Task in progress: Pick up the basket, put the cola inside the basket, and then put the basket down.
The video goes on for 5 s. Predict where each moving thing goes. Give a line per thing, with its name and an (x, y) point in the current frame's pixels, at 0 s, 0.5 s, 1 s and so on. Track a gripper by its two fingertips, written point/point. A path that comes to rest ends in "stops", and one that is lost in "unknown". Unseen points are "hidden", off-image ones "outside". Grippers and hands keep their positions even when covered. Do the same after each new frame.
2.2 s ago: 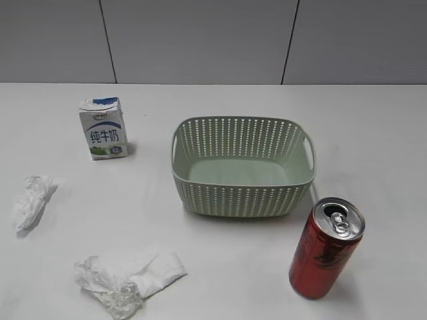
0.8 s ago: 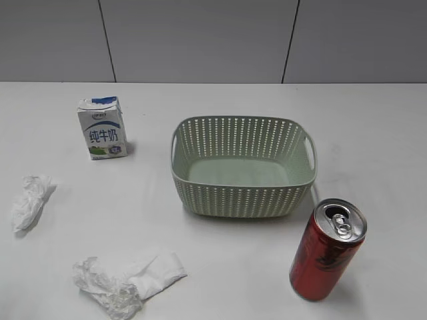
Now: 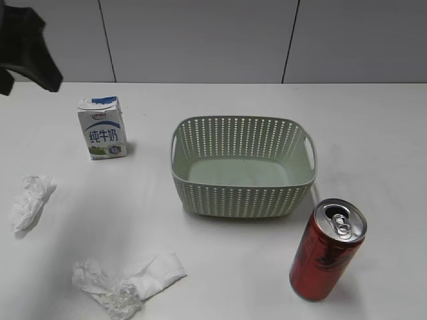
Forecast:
green perforated plastic basket: (244, 167) (244, 167) (244, 167) (244, 167) (240, 171) (234, 147) (206, 121) (175, 134) (151, 160) (127, 186) (123, 190)
robot's left gripper: (9, 92)/(52, 91) (116, 103)/(154, 108) (146, 139)/(180, 144) (157, 160)/(186, 162) (165, 168)/(177, 169) (165, 149)/(165, 149) (136, 97)/(136, 97) (35, 165)/(35, 165) (45, 193)/(45, 193) (49, 199)/(49, 199) (51, 196)/(51, 196)
robot's right gripper: outside outside outside outside outside outside outside outside outside outside (377, 188)/(404, 147)

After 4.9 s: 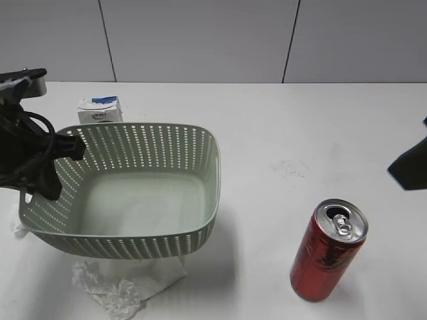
green perforated plastic basket: (123, 190) (123, 191) (123, 191) (124, 190) (129, 187) (142, 191) (141, 198) (137, 201) stops
robot's left gripper: (51, 197)/(51, 197) (50, 196)/(50, 196) (51, 196)/(51, 196) (52, 197)/(52, 197) (56, 197)/(56, 197) (73, 197)/(73, 197) (68, 203)/(68, 203) (65, 204)/(65, 204) stops
robot's right gripper: (405, 167)/outside (333, 211)/(357, 175) (329, 221)/(352, 186) (367, 105)/(401, 67) outside outside outside outside outside outside outside

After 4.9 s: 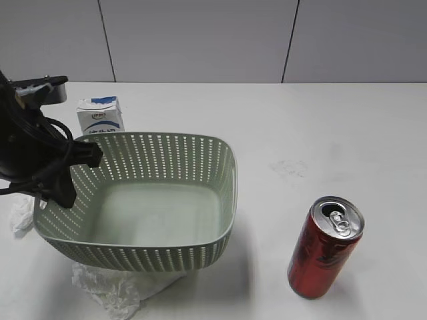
green perforated plastic basket: (138, 201) (138, 201) (138, 202) (138, 203) (139, 202) (141, 202) (141, 202) (140, 205) (143, 202) (172, 180) (175, 181)
red cola can: (326, 247) (326, 247) (326, 247) (326, 247) (326, 247) (326, 246) (324, 219) (318, 125) (299, 56) (226, 137) (212, 156)
robot's left gripper: (65, 205)/(65, 205) (65, 205)/(65, 205) (65, 205)/(65, 205) (64, 206)/(64, 206) (66, 207)/(66, 207) (67, 207)/(67, 207) (68, 207)/(68, 207) (65, 210)/(65, 210) (68, 207)/(68, 207) (105, 180)/(105, 180) (104, 182)/(104, 182)
robot's right gripper: outside outside (377, 188)/(390, 140) (331, 225)/(346, 185) (322, 228)/(342, 193) (326, 251)/(346, 216) (326, 243)/(344, 213) (335, 111)/(362, 83) (294, 24)/(325, 1) (217, 139)/(241, 114) (202, 163)/(230, 135)

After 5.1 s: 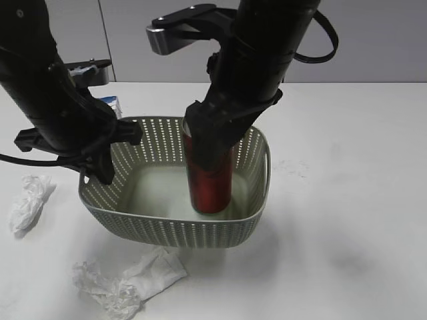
green perforated plastic basket: (176, 181) (177, 183) (178, 181) (186, 170) (204, 165) (216, 160) (218, 159) stops
red cola can: (209, 160) (210, 160) (211, 158) (217, 147) (230, 145) (240, 142) stops
robot's left gripper: (105, 182)/(105, 182) (106, 184)/(106, 184) (105, 187)/(105, 187) (116, 165)/(116, 165) (149, 151)/(149, 151) (155, 165)/(155, 165) (146, 159)/(170, 157) (95, 88)/(137, 83) outside outside outside
robot's right gripper: (200, 162)/(231, 133) (235, 70)/(275, 48) (395, 36)/outside outside outside outside stops

